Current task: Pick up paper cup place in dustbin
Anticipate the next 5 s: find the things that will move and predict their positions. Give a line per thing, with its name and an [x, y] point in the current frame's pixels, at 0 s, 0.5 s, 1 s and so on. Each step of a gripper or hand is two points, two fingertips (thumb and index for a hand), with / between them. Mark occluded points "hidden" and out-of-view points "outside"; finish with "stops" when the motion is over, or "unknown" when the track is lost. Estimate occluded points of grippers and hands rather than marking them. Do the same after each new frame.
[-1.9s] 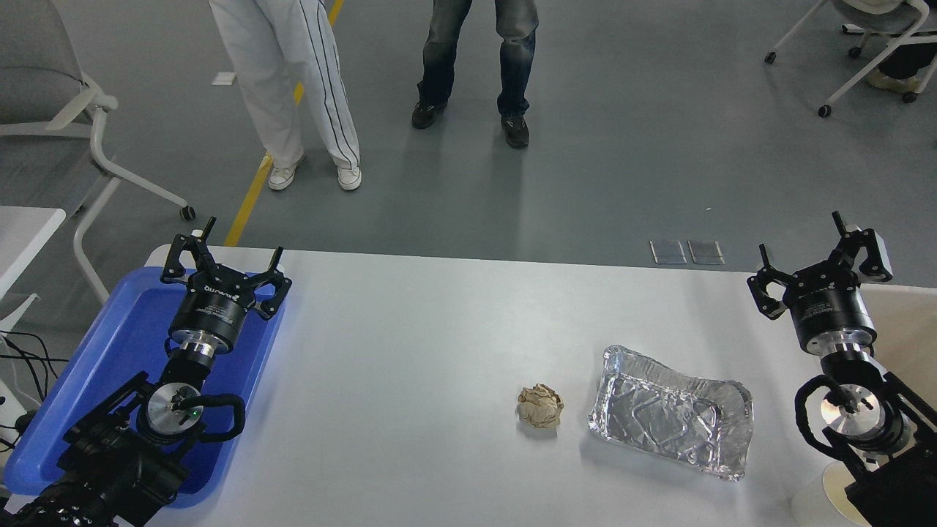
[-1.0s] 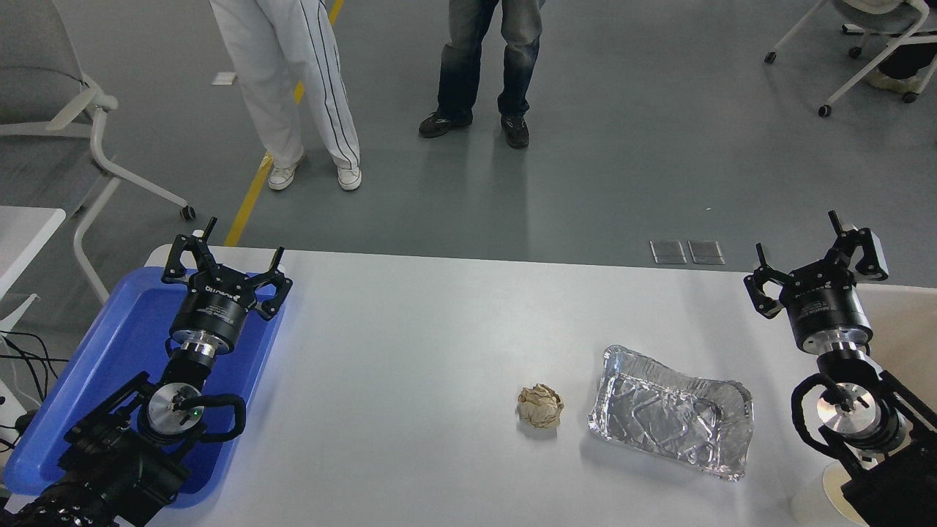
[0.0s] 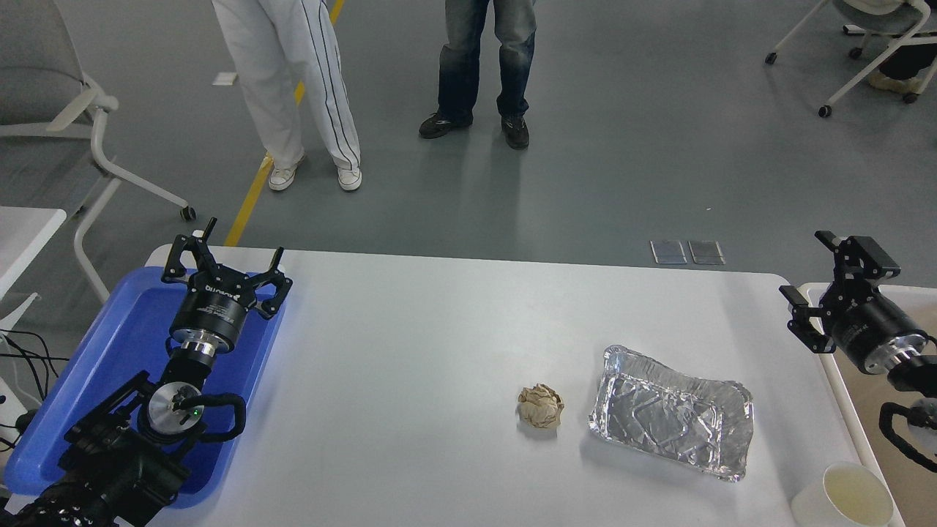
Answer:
robot's right gripper: [820, 234]/[787, 284] [797, 271]/[808, 322] [791, 274]/[829, 318] [765, 290]/[831, 311] [739, 267]/[814, 262] [765, 268]/[846, 262] [780, 298]/[863, 295] [802, 359]/[880, 353] [793, 405]/[862, 400] [810, 441]/[879, 434] [838, 466]/[908, 464]

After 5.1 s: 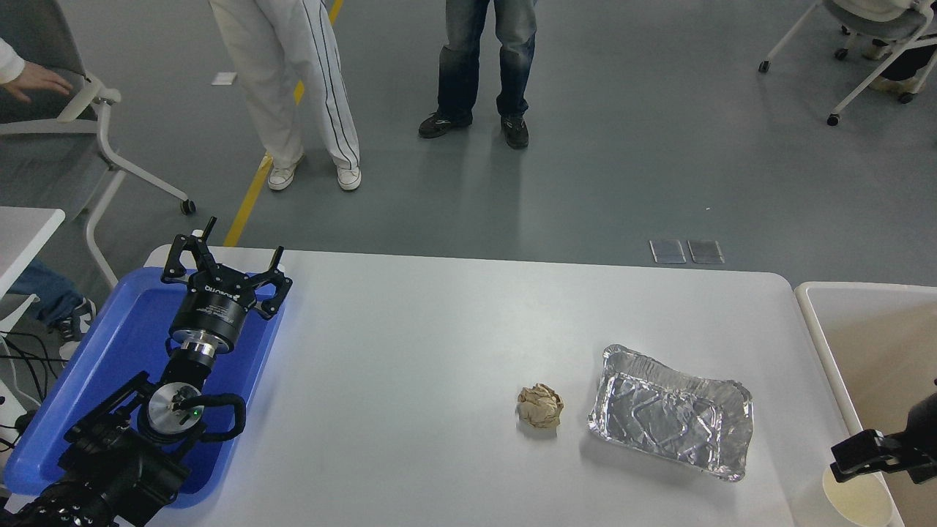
white paper cup: [843, 499] [843, 499] [843, 499] [843, 499] [843, 499] [844, 501] [851, 497] [862, 453] [882, 391] [902, 327] [920, 267]
seated person's hand: [29, 101]/[69, 94] [67, 108]/[96, 108] [65, 112]/[90, 118] [68, 108]/[92, 116] [45, 122]/[58, 134] [26, 129]/[31, 141] [14, 138]/[19, 148] stops
robot's right gripper: [838, 469]/[909, 469] [847, 474]/[917, 477] [851, 477]/[923, 482] [841, 475]/[904, 487] [841, 477]/[889, 491] [881, 509]/[881, 509] [880, 505]/[880, 505] [894, 456]/[894, 456] [927, 393]/[927, 393] outside outside

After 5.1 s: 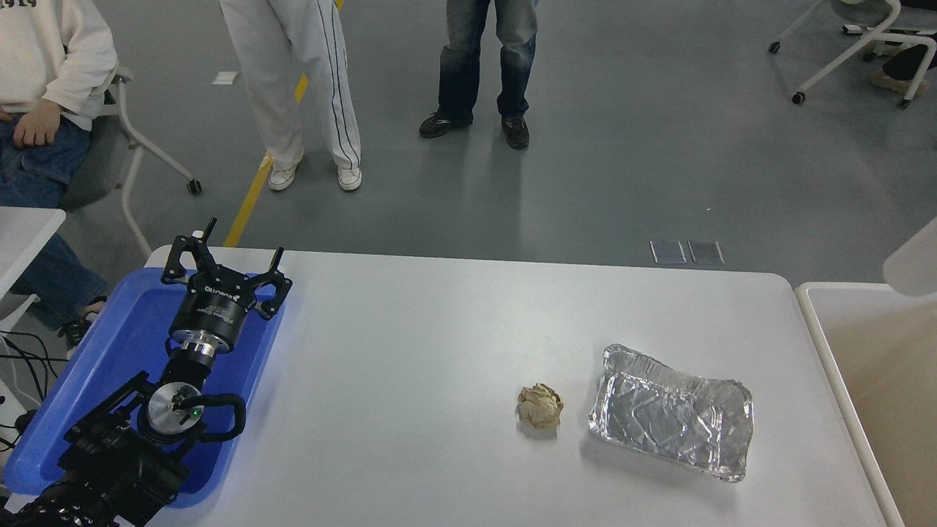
white paper cup: [922, 258] hidden hidden hidden hidden hidden [896, 476] hidden hidden hidden hidden
robot's right gripper: outside outside outside outside outside outside outside outside outside [893, 379]/outside [839, 366]/[920, 389]

